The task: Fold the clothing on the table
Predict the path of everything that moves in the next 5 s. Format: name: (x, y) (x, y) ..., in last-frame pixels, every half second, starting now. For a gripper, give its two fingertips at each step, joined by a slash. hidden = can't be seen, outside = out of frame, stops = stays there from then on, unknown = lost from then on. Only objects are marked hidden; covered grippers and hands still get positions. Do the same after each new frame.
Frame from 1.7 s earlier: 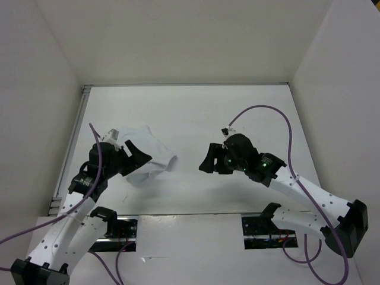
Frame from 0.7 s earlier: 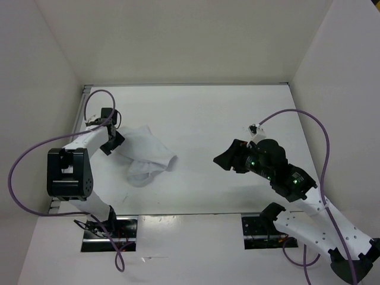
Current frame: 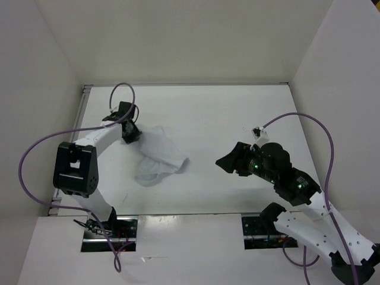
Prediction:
white cloth garment: (159, 155) (170, 153) (181, 152) (201, 168) (194, 175) (180, 179) (178, 179) (176, 178) (182, 172) (192, 163) (192, 163)
robot's left gripper: (137, 139)/(137, 139) (180, 105)/(180, 105) (169, 132)/(169, 132) (205, 145)/(205, 145) (176, 141)/(176, 141) (161, 148)/(161, 148) (155, 149)/(155, 149) (153, 150)/(153, 150) (154, 152)/(154, 152) (157, 159)/(160, 157) (150, 155)/(161, 150)
robot's right gripper: (217, 161)/(227, 163) (227, 158)/(237, 162) (229, 157)/(238, 161) (233, 157)/(241, 161) (229, 157)/(238, 161) (205, 165)/(213, 167) (197, 182)/(205, 184) (195, 191)/(197, 192) (204, 144)/(204, 144) (212, 128)/(222, 128) (219, 124)/(229, 126)

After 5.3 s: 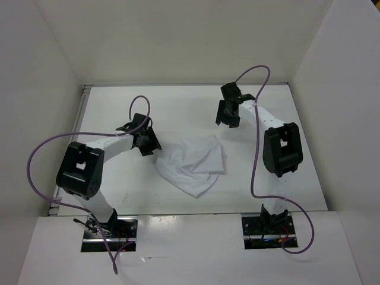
white cloth garment: (192, 163) (192, 163) (192, 163) (194, 135) (197, 100) (201, 145) (204, 167) (204, 165) (204, 163) (203, 156) (201, 148)
robot's left gripper: (153, 153)/(160, 149) (158, 149)/(158, 149) (159, 148)/(159, 148) (165, 121)/(165, 121) (160, 96)/(160, 96) (166, 169)/(166, 169) (170, 157)/(170, 157) (173, 150)/(173, 150) (173, 152)/(173, 152) (172, 150)/(172, 150) (171, 139)/(171, 139)
robot's right gripper: (219, 124)/(229, 127) (217, 128)/(227, 130) (216, 138)/(219, 139) (221, 109)/(221, 109) (237, 81)/(237, 81) (233, 170)/(233, 170) (239, 164)/(239, 164) (239, 153)/(239, 153) (237, 151)/(237, 151) (235, 140)/(235, 140) (232, 130)/(232, 130)

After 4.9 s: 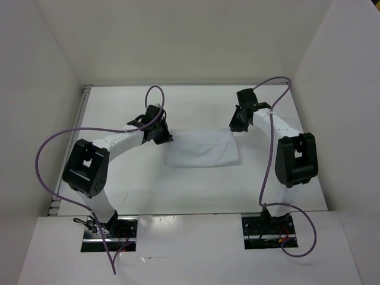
robot's left gripper: (171, 140)/(171, 140) (163, 141)/(175, 134) (149, 147)/(163, 138) (158, 157)/(168, 151) (171, 153)/(171, 153) (172, 152)/(172, 152) (171, 148)/(171, 148) (181, 143)/(181, 143) (187, 142)/(187, 142) (186, 142)/(186, 142) (194, 144)/(194, 144)
robot's right gripper: (233, 130)/(233, 130) (227, 123)/(235, 127) (218, 122)/(226, 125) (198, 139)/(206, 141) (198, 140)/(206, 142) (202, 150)/(202, 150) (200, 164)/(200, 164) (187, 169)/(187, 169) (189, 160)/(192, 161) (217, 148)/(222, 150) (216, 158)/(216, 158)

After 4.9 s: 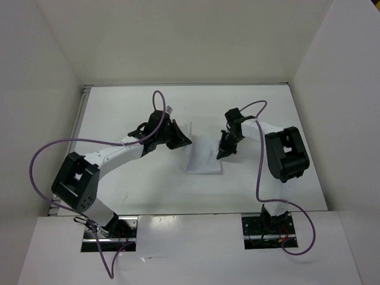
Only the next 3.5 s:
white cloth garment: (201, 153) (203, 154) (205, 154) (206, 154) (206, 154) (207, 155) stops
robot's left gripper: (191, 142)/(191, 142) (206, 148)/(206, 148) (215, 150)/(215, 150) (214, 152)/(223, 146) (209, 132)/(214, 129) (193, 142)/(193, 142) (193, 146)/(193, 146) (177, 156)/(188, 152)
robot's right gripper: (217, 158)/(217, 158) (214, 158)/(214, 158) (213, 158)/(213, 158) (223, 152)/(223, 152) (222, 137)/(222, 137) (215, 159)/(215, 159) (224, 168)/(224, 168) (226, 144)/(233, 148)

